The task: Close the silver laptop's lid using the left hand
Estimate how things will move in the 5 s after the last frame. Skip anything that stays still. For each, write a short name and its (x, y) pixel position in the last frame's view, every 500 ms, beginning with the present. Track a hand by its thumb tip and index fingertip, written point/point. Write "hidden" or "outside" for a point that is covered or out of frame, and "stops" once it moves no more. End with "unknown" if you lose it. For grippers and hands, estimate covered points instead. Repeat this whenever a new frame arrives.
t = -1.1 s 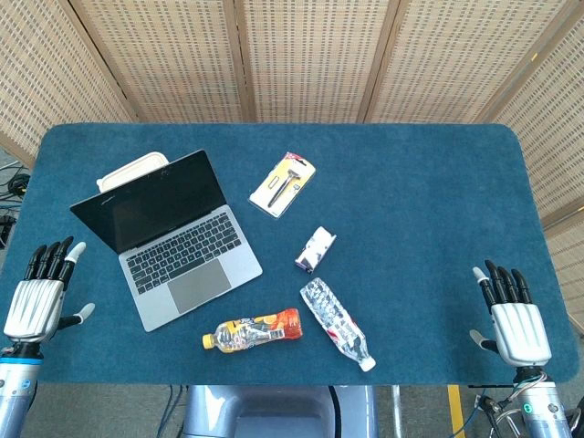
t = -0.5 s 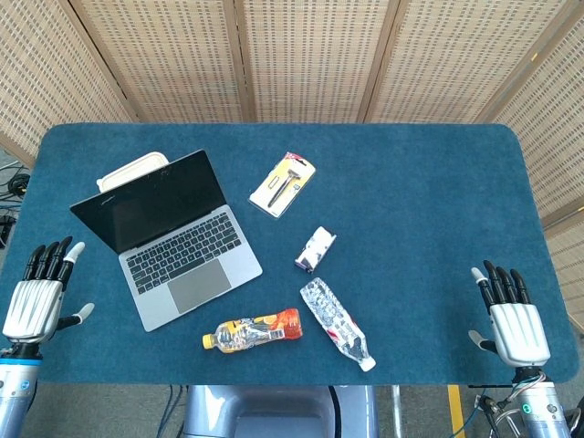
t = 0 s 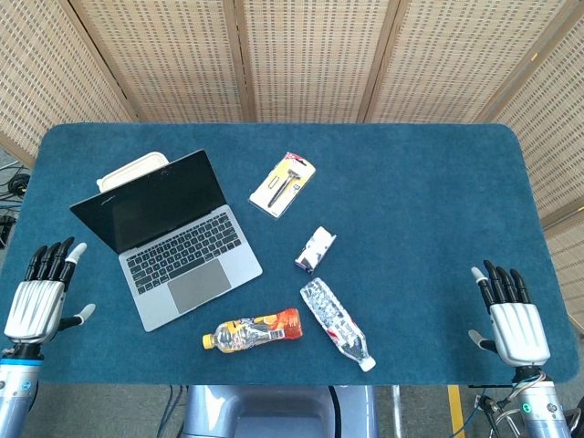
silver laptop: (170, 239) (170, 239) (170, 239) (170, 239) (170, 239) (170, 239) (170, 239) (170, 239) (171, 241) (175, 246) (179, 252)
left robot hand: (92, 308)/(84, 246) (98, 306)/(89, 246) (106, 275)/(110, 229) (113, 237)/(125, 194) (126, 216)/(141, 177) (124, 206)/(137, 169) (122, 198)/(133, 164) (122, 200)/(134, 168) (125, 200)/(141, 178) (131, 201)/(150, 190) (142, 205)/(161, 199)

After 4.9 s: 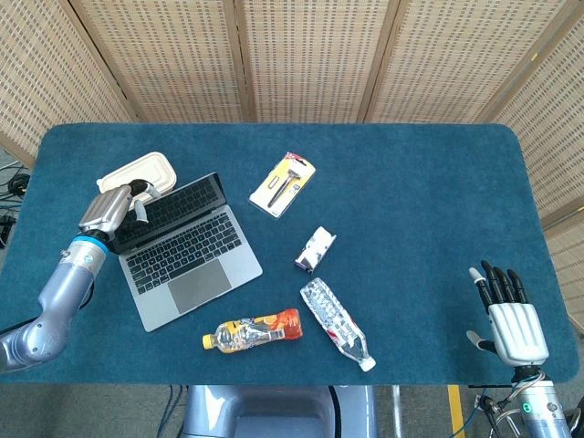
silver laptop: (178, 250) (184, 259) (189, 266) stops
left robot hand: (139, 203)/(158, 196) (156, 213)/(176, 210) (171, 222)/(191, 221) (182, 233)/(202, 233) (195, 245)/(214, 246) (203, 254)/(222, 255) (206, 260)/(225, 264) (212, 268)/(228, 272) (212, 272)/(228, 277) (207, 273)/(219, 258) (196, 278)/(198, 217)
right robot hand: (470, 334)/(473, 270) (471, 333)/(474, 270) (474, 332)/(479, 269) (476, 330)/(483, 267) (477, 330)/(483, 267) (478, 330)/(485, 266) stops

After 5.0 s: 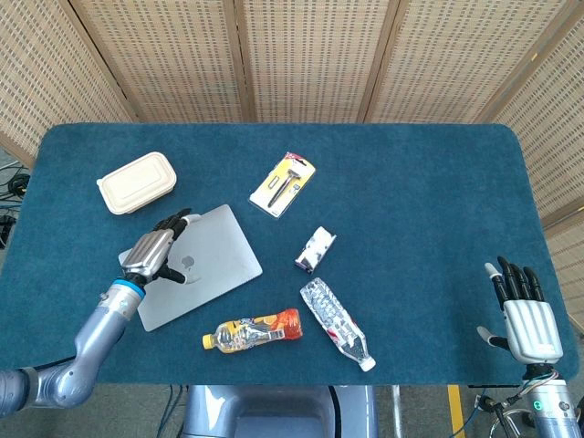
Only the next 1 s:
left robot hand: (196, 278)/(198, 217) (133, 281)/(126, 216) (102, 312)/(92, 251)

